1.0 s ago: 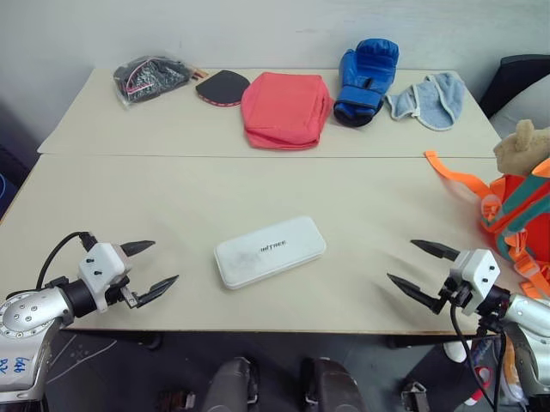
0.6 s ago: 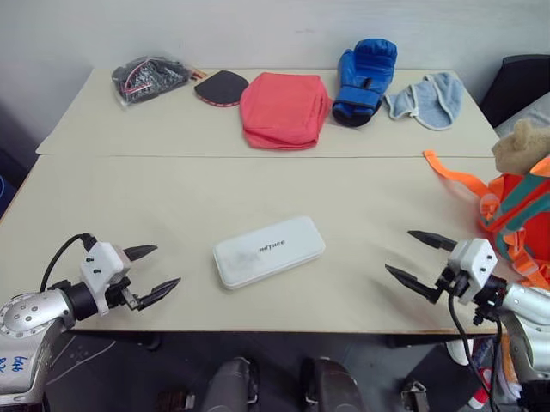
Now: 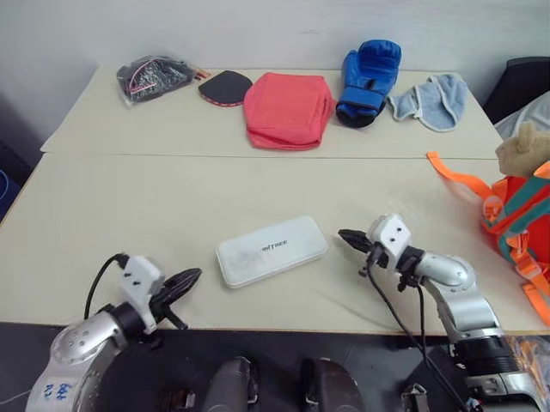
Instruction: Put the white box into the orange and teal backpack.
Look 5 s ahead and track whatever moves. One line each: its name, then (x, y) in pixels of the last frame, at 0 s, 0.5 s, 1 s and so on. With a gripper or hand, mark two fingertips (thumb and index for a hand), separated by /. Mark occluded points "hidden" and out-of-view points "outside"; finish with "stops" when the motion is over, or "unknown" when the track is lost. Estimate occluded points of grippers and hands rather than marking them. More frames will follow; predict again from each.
white box: (270, 251) (281, 254) (296, 258) (304, 260) (299, 259) (290, 253) (292, 231) (296, 210) (284, 206) (245, 190) (202, 180)
orange and teal backpack: (531, 219) (531, 219) (531, 219) (531, 219) (531, 219) (531, 219) (531, 219) (531, 219) (522, 208) (476, 196) (394, 209)
tan plush keychain: (524, 150) (524, 150) (524, 150) (524, 150) (524, 150) (524, 150) (524, 150) (524, 150) (508, 148) (442, 164) (340, 214)
left gripper: (199, 270)/(202, 272) (222, 260)/(223, 263) (235, 253)/(233, 256) (237, 248)/(232, 252) (265, 244)/(254, 253) (278, 246)/(271, 251) (270, 235)/(265, 237) (269, 225)/(264, 224) (262, 224)/(258, 222) (229, 210)/(225, 209) (191, 201)/(187, 200)
right gripper: (338, 233)/(339, 230) (338, 252)/(339, 249) (354, 260)/(355, 256) (368, 257)/(370, 254) (353, 253)/(354, 250) (348, 256)/(349, 253) (402, 270)/(420, 264) (478, 257)/(506, 248) (465, 199)/(471, 195) (411, 198)/(417, 193) (363, 269)/(368, 263)

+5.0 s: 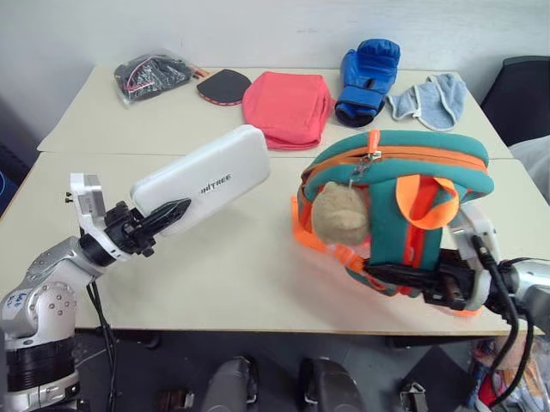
white box: (202, 180) (278, 181) (351, 173) hidden hidden hidden hidden hidden hidden hidden hidden
orange and teal backpack: (394, 209) (401, 204) (404, 202) (401, 200) (397, 199) (395, 199) (395, 201) (396, 203) (395, 203) (394, 199) (380, 181)
tan plush keychain: (340, 214) (355, 218) (352, 209) (352, 209) (344, 206) (337, 203) (335, 203) (335, 204) (339, 207) (333, 194) (282, 134)
left gripper: (191, 201)/(187, 200) (253, 202)/(249, 199) (327, 184)/(328, 171) (360, 189)/(370, 154) (349, 204)/(356, 159) (352, 222)/(357, 175) (315, 165)/(317, 147) (295, 187)/(295, 163) (338, 233)/(338, 182) (329, 206)/(328, 185) (277, 144)/(271, 130)
right gripper: (363, 269)/(368, 263) (371, 255)/(376, 251) (367, 254)/(372, 250) (358, 253)/(363, 249) (356, 252)/(362, 247) (354, 249)/(359, 245) (352, 249)/(357, 245) (352, 251)/(357, 247) (352, 251)/(357, 247) (352, 245)/(357, 242) (369, 216)/(375, 211)
human hand: outside (451, 370)/(455, 380) (429, 353)/(416, 360) (450, 371)/(422, 353) (486, 366)/(463, 359) (502, 380)/(473, 374) (507, 398)/(482, 386) (442, 378)/(428, 367) (447, 382)/(435, 376) (449, 395)/(438, 395) outside

